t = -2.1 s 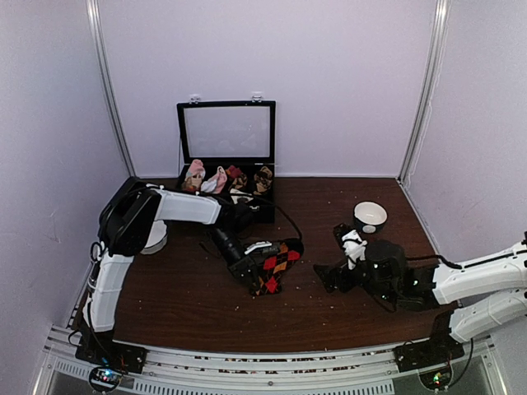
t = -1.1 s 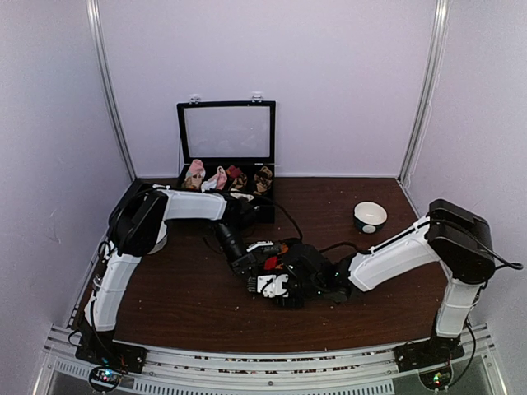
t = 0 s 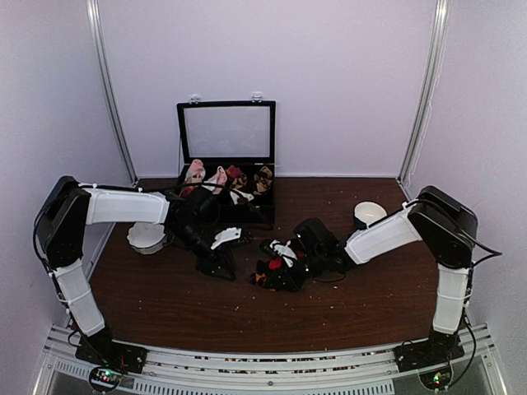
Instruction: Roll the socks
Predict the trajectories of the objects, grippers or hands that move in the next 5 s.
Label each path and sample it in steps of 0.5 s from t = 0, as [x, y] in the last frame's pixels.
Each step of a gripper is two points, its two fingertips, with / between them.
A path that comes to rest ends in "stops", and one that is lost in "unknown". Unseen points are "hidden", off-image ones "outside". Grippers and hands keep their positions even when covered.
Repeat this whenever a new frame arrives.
robot's left gripper: [237, 271]/[235, 279] [260, 275]/[256, 289] [262, 278]/[260, 283] [267, 289]/[267, 290] [261, 287]/[261, 288] [262, 288]/[262, 288] [261, 288]/[261, 288] [261, 288]/[261, 288] [259, 288]/[259, 289] [258, 288]/[259, 288] [252, 284]/[253, 285]
robot's right gripper: [268, 285]/[269, 284] [270, 284]/[271, 284] [271, 284]/[271, 284] [277, 283]/[283, 279] [297, 296]/[313, 278] [301, 282]/[326, 254] [302, 285]/[324, 257] [284, 298]/[299, 268] [271, 299]/[275, 282] [270, 297]/[272, 282] [264, 287]/[265, 284]

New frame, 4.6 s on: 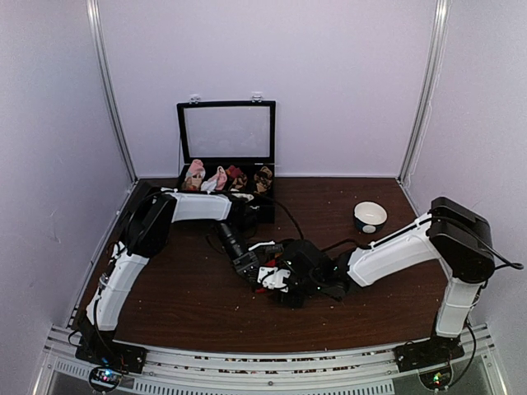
robot's left gripper: [258, 288]/[258, 288] [248, 281]/[249, 282] [237, 269]/[235, 275] [258, 269]/[254, 281] [261, 273]/[258, 282] [264, 285]/[264, 286] [259, 288]/[259, 289] stops
robot's right gripper: [269, 297]/[272, 282] [265, 287]/[265, 285] [267, 284]/[268, 283] [268, 282]/[269, 281] [268, 281]/[269, 281] [275, 282]/[281, 278] [286, 293]/[295, 282] [291, 304]/[309, 273] [287, 300]/[299, 275] [262, 299]/[266, 279] [265, 292]/[268, 280]

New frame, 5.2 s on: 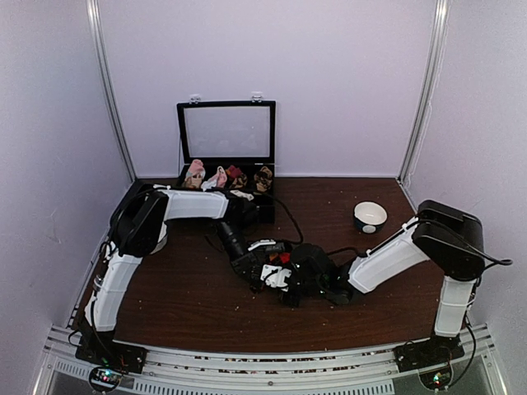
robot's left gripper: [258, 285]/[259, 288] [239, 258]/[240, 275] [254, 257]/[250, 286] [225, 221]/[232, 250] [256, 277]/[247, 301] [260, 272]/[252, 292] [265, 267]/[258, 286] [263, 275]/[261, 279] [270, 277]/[269, 280] [263, 285]/[263, 288] [264, 286]/[264, 288]
robot's right gripper: [265, 287]/[266, 285] [265, 285]/[266, 283] [266, 281]/[267, 280] [266, 281]/[267, 280] [265, 281]/[266, 280] [266, 281]/[266, 280] [265, 281]/[266, 280] [266, 281]/[267, 281] [270, 280]/[276, 273] [287, 279]/[301, 267] [332, 249]/[358, 240]

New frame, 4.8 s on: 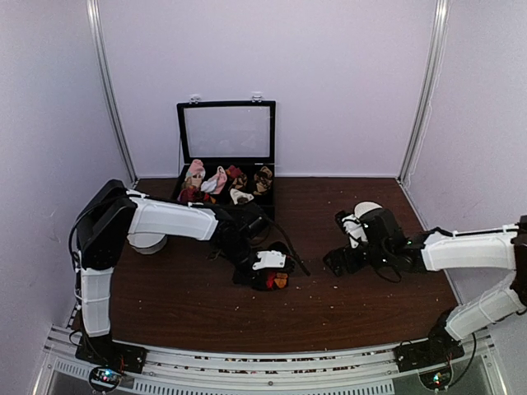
robot's left gripper: [264, 285]/[263, 288] [268, 289]/[267, 291] [264, 298]/[264, 299] [264, 298]/[264, 299] [264, 298]/[264, 299] [259, 290]/[260, 296] [250, 264]/[250, 274] [256, 274]/[253, 287] [265, 230]/[266, 241] [273, 245]/[276, 253] [276, 244]/[281, 253]
robot's right gripper: [323, 260]/[349, 247] [318, 268]/[339, 250] [307, 310]/[318, 288] [277, 317]/[281, 293] [274, 306]/[275, 292] [273, 297]/[274, 295] [269, 293]/[270, 290] [270, 281]/[270, 280] stops

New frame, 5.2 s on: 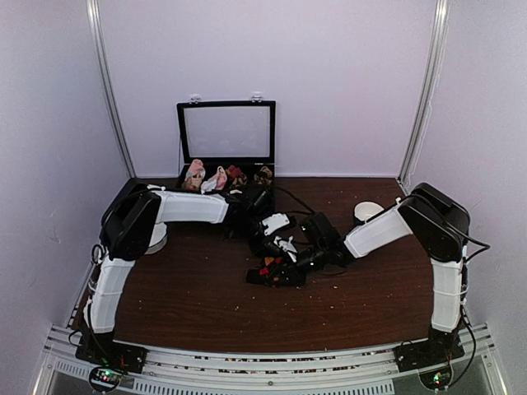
black, red and orange argyle socks: [268, 269] [255, 278] [257, 280] [258, 281] [259, 282] [260, 282] [266, 282] [273, 281] [275, 279] [273, 279] [270, 279]
robot's left gripper: [270, 245]/[275, 255] [248, 251]/[252, 261] [234, 238]/[240, 247] [229, 243]/[229, 253] [248, 291]/[245, 299] [254, 289]/[251, 299] [257, 293]/[257, 294] [263, 292]/[263, 294] stops
robot's right gripper: [269, 284]/[269, 283] [260, 296]/[261, 295] [259, 302]/[260, 301] [263, 303]/[264, 303] [263, 302]/[264, 302] [263, 303]/[264, 302] [267, 300]/[268, 300] [268, 298]/[274, 293] [290, 294]/[307, 278] [319, 289]/[343, 270] [329, 259]/[357, 249]

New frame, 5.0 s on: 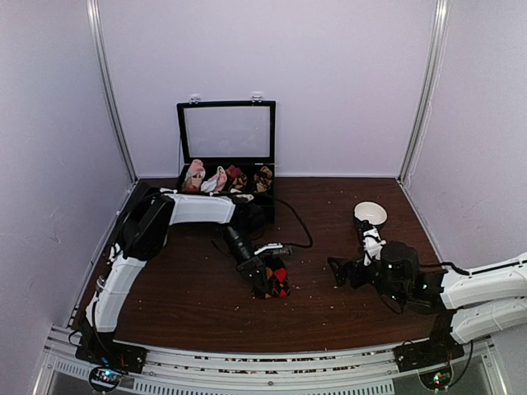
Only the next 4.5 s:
black, red and orange argyle socks: [271, 279] [264, 284] [259, 287] [259, 287] [258, 287] [256, 285] [254, 281] [256, 280] [258, 279] [261, 277]
robot's left gripper: [265, 292]/[265, 292] [260, 296]/[260, 296] [252, 301]/[252, 301] [252, 301]/[252, 301] [251, 300]/[252, 301] [237, 284]/[238, 290] [236, 259]/[234, 270] [244, 281]/[240, 295] [246, 279]/[243, 293] [249, 287]/[247, 290]
robot's right gripper: [329, 259]/[357, 249] [297, 289]/[313, 268] [264, 310]/[266, 294] [258, 313]/[259, 298] [262, 306]/[263, 295] [262, 303]/[262, 299] [258, 296]/[258, 293] [256, 294]/[257, 293] [256, 293]/[258, 293] [260, 290]/[264, 289]

